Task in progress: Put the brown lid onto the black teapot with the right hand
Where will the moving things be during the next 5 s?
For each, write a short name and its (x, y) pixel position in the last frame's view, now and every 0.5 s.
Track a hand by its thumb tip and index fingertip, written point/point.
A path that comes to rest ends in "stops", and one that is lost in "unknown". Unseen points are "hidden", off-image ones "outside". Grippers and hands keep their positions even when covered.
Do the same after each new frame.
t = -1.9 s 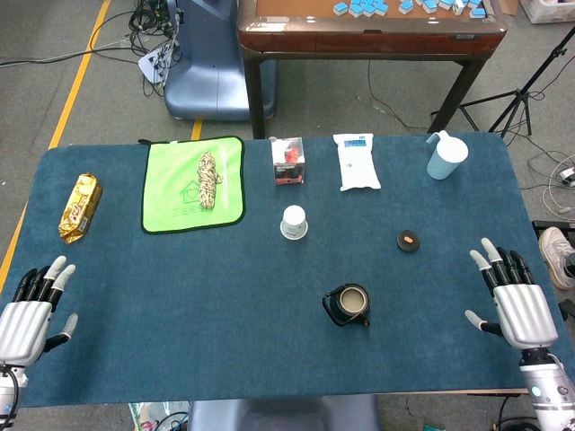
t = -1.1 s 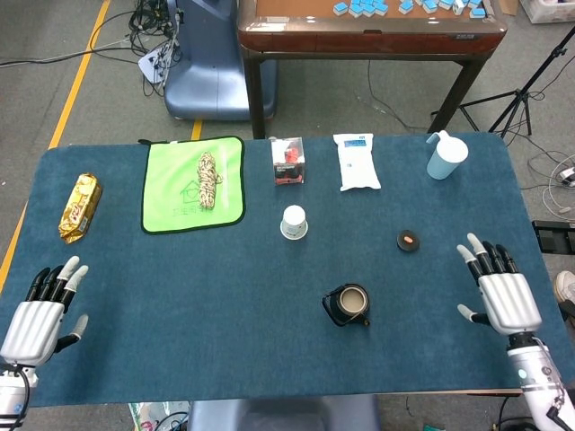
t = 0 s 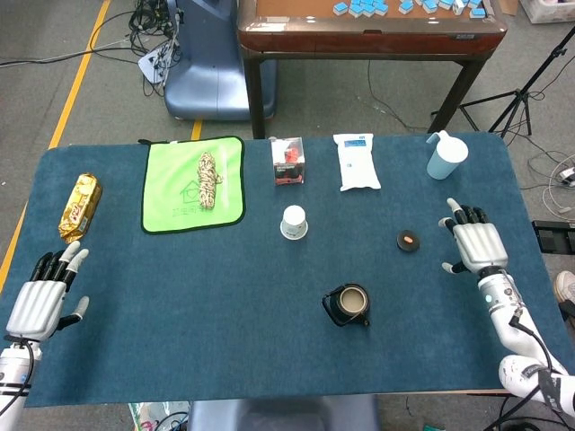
right robot hand: (444, 266)/(440, 224) (434, 259)/(429, 220) (422, 256)/(417, 218) (414, 256)/(409, 219) (412, 258)/(407, 221) (409, 257)/(405, 222) (409, 257)/(404, 223) (407, 256)/(404, 225) (406, 256)/(403, 227) stops

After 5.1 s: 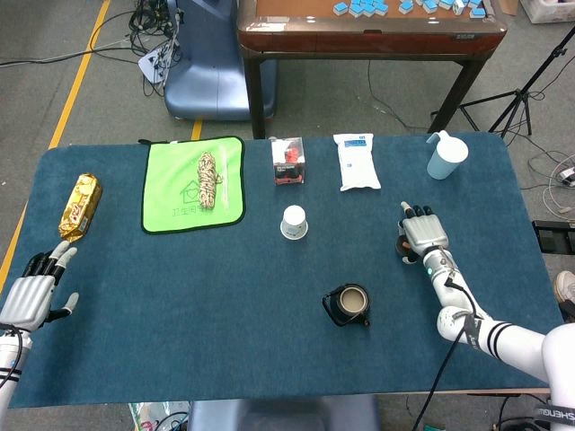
brown round lid: (406, 245) (402, 253) (400, 263) (385, 276) (370, 290) (359, 298) (357, 298) stops
left robot hand: (75, 295)/(75, 250) (79, 295)/(78, 250) (79, 299)/(78, 252) (75, 299)/(75, 252) (65, 303)/(64, 256) (56, 309)/(55, 262) (54, 310)/(53, 263) stops
right robot hand: (403, 260)/(401, 230) (399, 268)/(395, 238) (398, 279)/(392, 247) (385, 293)/(376, 260) (372, 305)/(359, 272) (363, 314)/(349, 281) (362, 314)/(348, 280) (361, 312)/(347, 279) (362, 311)/(347, 275) (365, 311)/(350, 275) (371, 316)/(357, 280)

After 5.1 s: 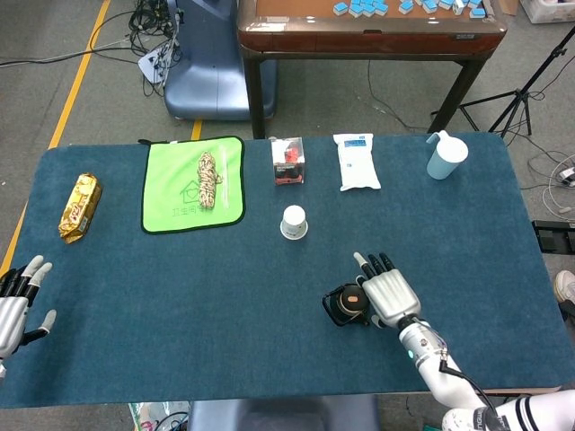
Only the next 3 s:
left robot hand: (53, 312)/(50, 265) (51, 313)/(47, 266) (49, 314)/(46, 267) (49, 315)/(45, 267) (55, 312)/(52, 265) (77, 306)/(77, 258) (92, 304)/(93, 256)
right robot hand: (373, 318)/(358, 282) (371, 319)/(356, 284) (372, 320)/(356, 285) (373, 319)/(358, 284) (381, 308)/(369, 273) (425, 295)/(418, 262) (465, 299)/(462, 264)

